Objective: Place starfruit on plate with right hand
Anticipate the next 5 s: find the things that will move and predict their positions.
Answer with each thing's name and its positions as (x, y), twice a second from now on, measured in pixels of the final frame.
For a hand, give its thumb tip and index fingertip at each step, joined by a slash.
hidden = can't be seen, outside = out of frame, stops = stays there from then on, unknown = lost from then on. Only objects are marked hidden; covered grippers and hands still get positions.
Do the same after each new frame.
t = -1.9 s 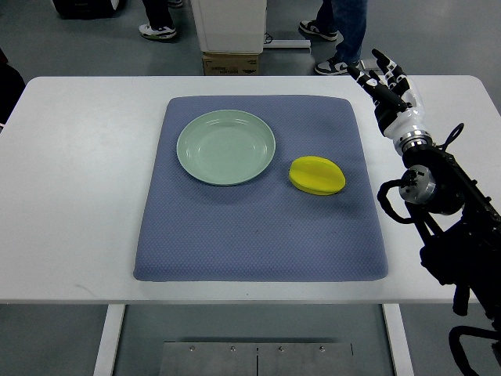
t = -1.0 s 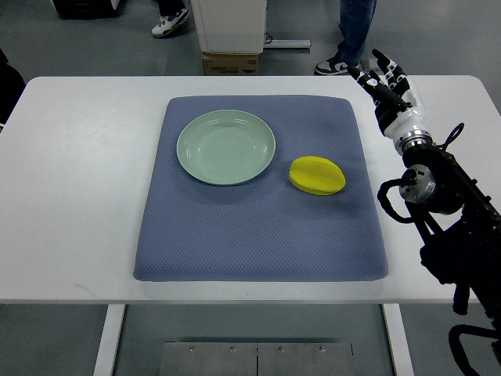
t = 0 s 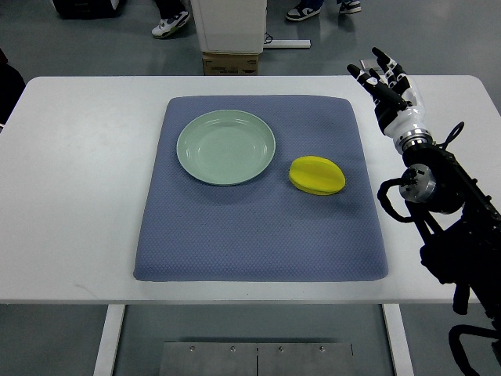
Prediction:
yellow starfruit: (317, 175) (317, 175) (317, 175) (317, 175) (317, 175) (317, 175) (317, 175) (317, 175) (318, 174) (321, 161) (287, 125)
robot hand: (348, 67)/(373, 49) (346, 71)/(371, 53) (326, 84)/(351, 62) (293, 108)/(313, 79) (292, 124)/(304, 83) (289, 157)/(288, 114) (285, 190)/(272, 144) (297, 195)/(284, 152) (300, 185)/(292, 154) (301, 170)/(295, 143) (267, 133)/(262, 103)

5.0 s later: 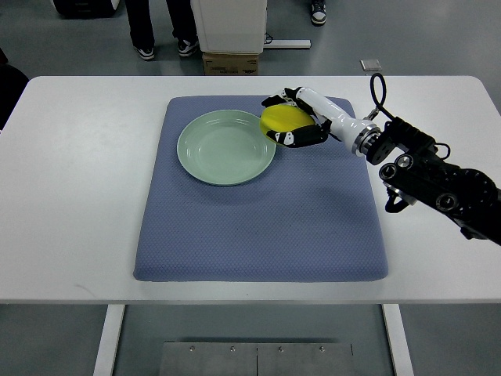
yellow starfruit: (287, 125) (270, 127) (258, 129) (249, 142) (247, 154) stops
robot hand: (268, 133)/(262, 103) (249, 135)/(245, 106) (237, 137)/(233, 109) (229, 152)/(223, 125) (231, 168)/(221, 138) (234, 171)/(223, 135) (232, 169)/(221, 125) (251, 162)/(243, 120) (275, 152)/(271, 111) (303, 132)/(307, 93) (330, 110)/(348, 83)

